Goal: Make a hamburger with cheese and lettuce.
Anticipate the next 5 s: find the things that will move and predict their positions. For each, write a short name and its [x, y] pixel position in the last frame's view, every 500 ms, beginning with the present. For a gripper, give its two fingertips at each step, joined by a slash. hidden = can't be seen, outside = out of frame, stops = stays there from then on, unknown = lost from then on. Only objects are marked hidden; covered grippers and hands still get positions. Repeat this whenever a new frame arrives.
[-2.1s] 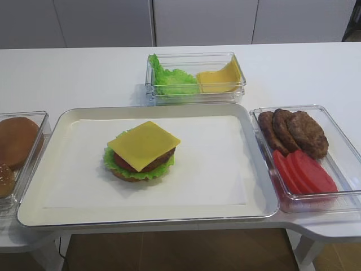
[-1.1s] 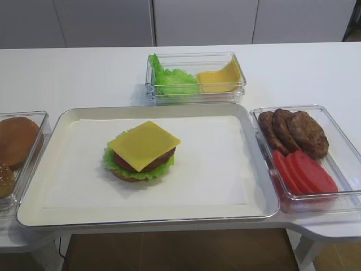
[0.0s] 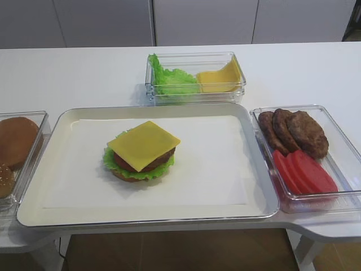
sesame top bun: [0, 181] [0, 181] [0, 181] [0, 181] [0, 181] [0, 181] [0, 181] [0, 180] [0, 179] [0, 175] [0, 86]

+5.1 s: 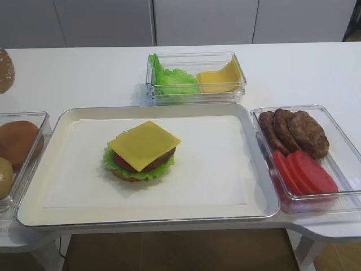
sesame top bun: [0, 69] [50, 79] [100, 89] [150, 100] [152, 107] [152, 115] [152, 122] [141, 110] [137, 114] [141, 121] [145, 126]
black gripper: outside outside outside [142, 78]/[133, 89] [142, 86]/[133, 96] [142, 94]/[133, 104] [142, 101]/[134, 110] [129, 90]/[121, 100] [125, 93]/[117, 103] [130, 100]/[122, 110] [134, 104]/[126, 114]

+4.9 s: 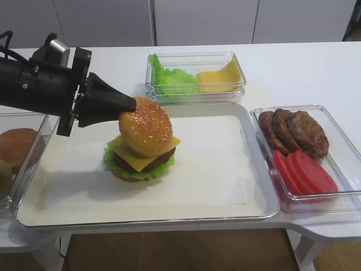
sesame top bun: [146, 126] [140, 125] [139, 124] [139, 124] [140, 123] [143, 124] [145, 127] [142, 128] [142, 130] [143, 132] [142, 133]
black gripper: [135, 104]/[126, 114] [130, 103]/[121, 113] [129, 103]/[120, 112] [129, 103]/[120, 112] [129, 101]/[121, 111] [133, 102]/[124, 112] [135, 105]/[126, 114] [132, 107]/[123, 116] [132, 108]/[123, 118] [132, 110]/[123, 121] [131, 111]/[121, 124]

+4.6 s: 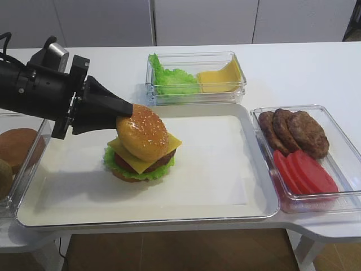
black gripper: [132, 110]/[122, 123] [131, 111]/[121, 124] [130, 113]/[119, 126] [129, 113]/[118, 126] [128, 112]/[116, 126] [133, 115]/[122, 128] [135, 116]/[123, 129] [135, 116]/[122, 130] [134, 116]/[121, 130] [134, 115]/[120, 130] [136, 118]/[122, 132]

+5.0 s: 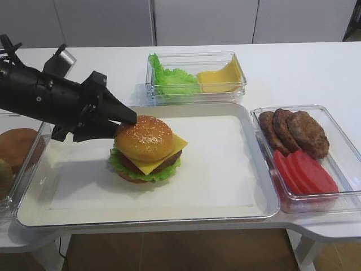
black gripper: [136, 118]/[122, 133] [138, 120]/[123, 135] [139, 120]/[123, 136] [140, 119]/[123, 136] [136, 113]/[117, 130] [128, 102]/[107, 118] [121, 91]/[96, 107] [96, 89]/[67, 99] [46, 92]/[22, 98] [12, 93]/[0, 99] outside

